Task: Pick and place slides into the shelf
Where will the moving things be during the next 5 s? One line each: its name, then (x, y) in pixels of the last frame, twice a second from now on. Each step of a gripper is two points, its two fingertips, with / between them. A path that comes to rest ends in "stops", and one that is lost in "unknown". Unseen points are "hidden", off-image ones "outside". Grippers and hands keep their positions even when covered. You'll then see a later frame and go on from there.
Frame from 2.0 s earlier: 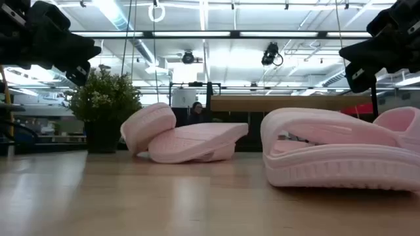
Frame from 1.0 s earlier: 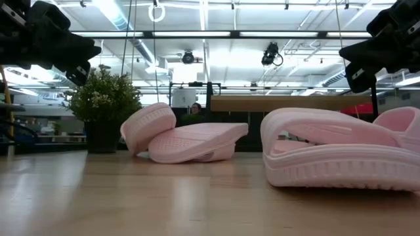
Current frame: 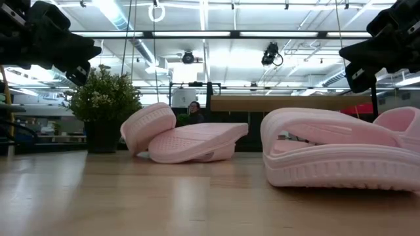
robot's left gripper: (100, 53)/(93, 46) (100, 52)/(94, 46) (99, 52)/(94, 46) (100, 53)/(93, 46) (100, 53)/(93, 46) (99, 52)/(94, 46) (100, 52)/(94, 46) (100, 53)/(93, 46) (99, 52)/(94, 46) (100, 52)/(94, 45) (105, 37)/(101, 29)
robot's right gripper: (340, 54)/(339, 55) (340, 54)/(339, 55) (340, 54)/(339, 55) (340, 54)/(339, 55) (340, 54)/(339, 55) (340, 54)/(339, 55) (340, 54)/(339, 55) (344, 50)/(343, 52) (353, 45)/(350, 48) (345, 48)/(345, 49) (330, 31)/(330, 31)

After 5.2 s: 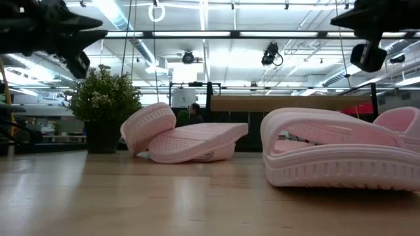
robot's left gripper: (107, 34)/(103, 25) (136, 5)/outside outside outside outside (171, 8)/outside (172, 11)/(173, 2) (166, 18)/(167, 8) stops
robot's right gripper: (332, 23)/(331, 25) (336, 15)/(336, 20) outside outside outside outside/(349, 0) (349, 8)/(353, 20) (386, 33)/(392, 41) outside outside outside

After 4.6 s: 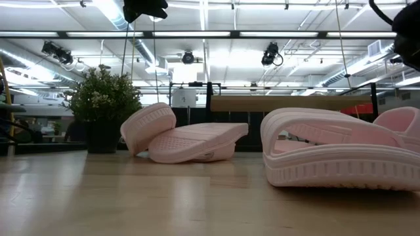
pink slide sandal: (371, 135) (371, 135) (366, 138) (355, 129) (344, 118) (346, 77) (345, 37) (336, 19) (325, 10) (305, 14) (286, 18)
pink slide sandal with ribbed strap: (343, 149) (343, 149) (337, 149) (320, 149) (306, 148) stops
robot's left gripper: (166, 18)/(167, 9) (167, 18)/(168, 9) (167, 17)/(168, 9) (167, 17)/(168, 9) (167, 17)/(167, 9) (167, 17)/(167, 9) (167, 17)/(168, 9) (198, 16)/(200, 5) (238, 28)/(243, 13) (252, 14)/outside (254, 22)/outside
robot's right gripper: outside outside (406, 132)/outside (351, 111)/(381, 136) (340, 89)/(351, 101) (359, 42)/(360, 44) outside outside outside outside outside

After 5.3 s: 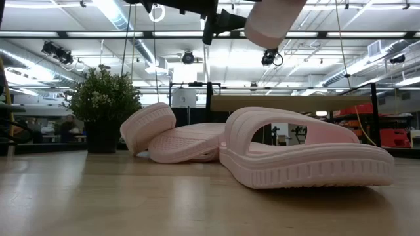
pink slide sandal: (276, 17) (266, 13) (264, 12) (263, 9) (258, 2) (255, 3) (308, 1) (314, 46) (303, 39) (321, 31) (327, 43)
robot's left gripper: (253, 23)/outside (255, 23)/(261, 6) (257, 19)/(260, 12) (258, 12)/(261, 5) outside (255, 11)/(256, 3) (311, 4)/outside (321, 47)/(322, 40) (311, 40)/(311, 34) (326, 33)/(327, 26) (335, 49)/(336, 42)

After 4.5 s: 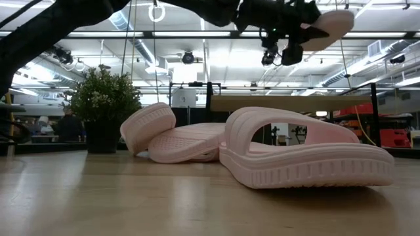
pink slide sandal: (321, 31) (327, 43) (333, 55) (331, 65) (326, 75) (321, 80) (321, 81) (322, 83) (324, 85) (323, 85) (320, 85)
robot's left gripper: (326, 33)/(327, 26) (335, 49)/(336, 42) (342, 59)/(342, 52) (336, 71)/(337, 64) (333, 80)/(334, 72) (325, 85)/(326, 77) (325, 88)/(327, 72) (330, 91)/(333, 67) (329, 100)/(336, 76) (332, 96)/(338, 71) (313, 90)/(325, 67)

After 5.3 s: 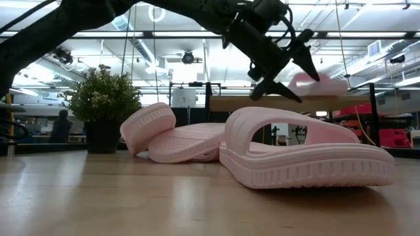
robot's left gripper: (300, 102)/(317, 81) (297, 83)/(313, 61) (280, 66)/(297, 46) (302, 31)/(304, 4) (204, 22)/(201, 2) (154, 25)/(150, 3) (154, 24)/(149, 0) (154, 23)/outside (142, 21)/outside (124, 12)/outside (120, 18)/outside
robot's right gripper: outside outside outside outside outside outside outside outside outside/(203, 9) (162, 13)/(170, 29) (152, 80)/(161, 83)

